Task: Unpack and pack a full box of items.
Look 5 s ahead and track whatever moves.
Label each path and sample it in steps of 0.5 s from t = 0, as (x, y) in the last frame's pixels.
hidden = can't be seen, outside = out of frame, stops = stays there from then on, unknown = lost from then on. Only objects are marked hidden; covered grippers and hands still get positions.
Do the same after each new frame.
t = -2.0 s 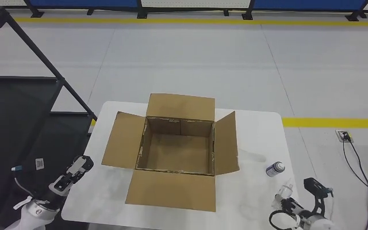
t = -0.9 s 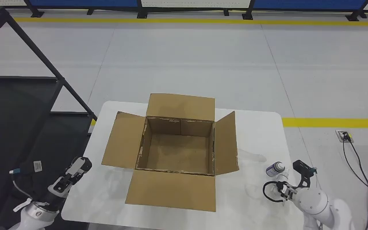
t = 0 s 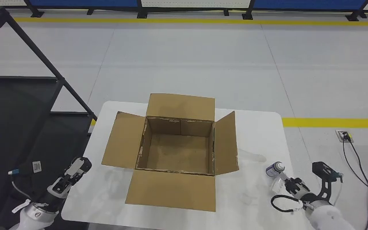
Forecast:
robot's left gripper: (81, 162) (73, 163) (89, 160) (107, 157) (106, 158) (104, 160) (102, 156) (80, 155) stops
robot's right gripper: (288, 180) (255, 161) (247, 152) (253, 161) (252, 155) (256, 152) (270, 168) (284, 186) (276, 191) (276, 186) (280, 187)

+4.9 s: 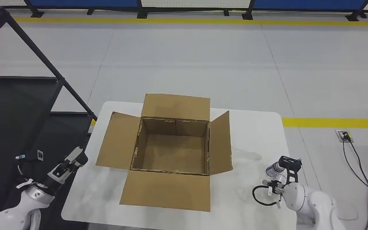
white spray bottle: (278, 183) (278, 183) (280, 181) (292, 173) (291, 160) hidden hidden hidden hidden hidden hidden
robot's right gripper: (280, 187) (279, 186) (277, 187) (286, 184) (290, 170) (221, 150) (175, 145) (171, 153) (173, 155) (174, 154) (163, 151)

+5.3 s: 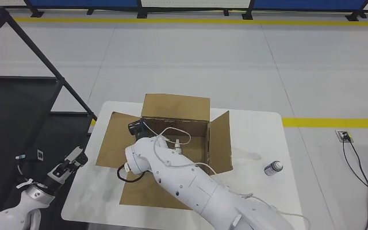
white spray bottle: (178, 155) (168, 155) (172, 155) stops
robot's right gripper: (154, 149) (187, 142) (270, 146) (288, 169) (279, 167) (280, 164) (278, 148) (210, 141) (182, 140) (183, 147) (182, 144)

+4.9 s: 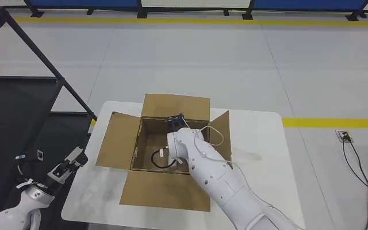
robot's left gripper: (79, 154) (91, 155) (98, 155) (106, 154) (132, 156) (142, 157) (144, 154) (145, 153) (135, 148) (113, 173) (121, 197)
robot's right gripper: (183, 145) (181, 142) (194, 139) (237, 140) (218, 153) (188, 151) (186, 146) (184, 147) (186, 144) (195, 133) (197, 133)

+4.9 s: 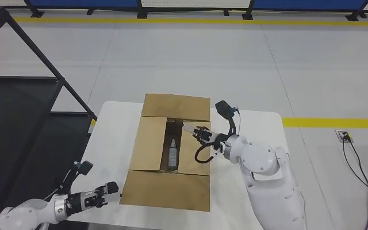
cardboard box: (171, 152) (171, 152) (171, 148) (171, 144) (171, 145) (171, 149) stops
robot's left gripper: (115, 192) (127, 202) (127, 196) (126, 179) (129, 163) (136, 158) (143, 152) (136, 139) (137, 133) (139, 133) (141, 134)
robot's right gripper: (196, 132) (209, 116) (212, 104) (211, 101) (212, 99) (203, 113) (196, 128) (195, 135) (196, 135) (200, 134) (223, 151)

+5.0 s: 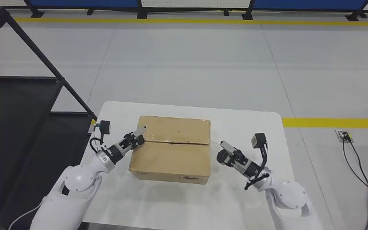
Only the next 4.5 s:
clear tape strip: (235, 152) (234, 152) (236, 150) (240, 142) (240, 133) (233, 134) (222, 132) (205, 128) (196, 132) (187, 133)
robot's right gripper: (222, 150) (223, 155) (225, 147) (234, 139) (231, 136) (225, 136) (206, 133) (193, 128) (180, 130) (172, 132)

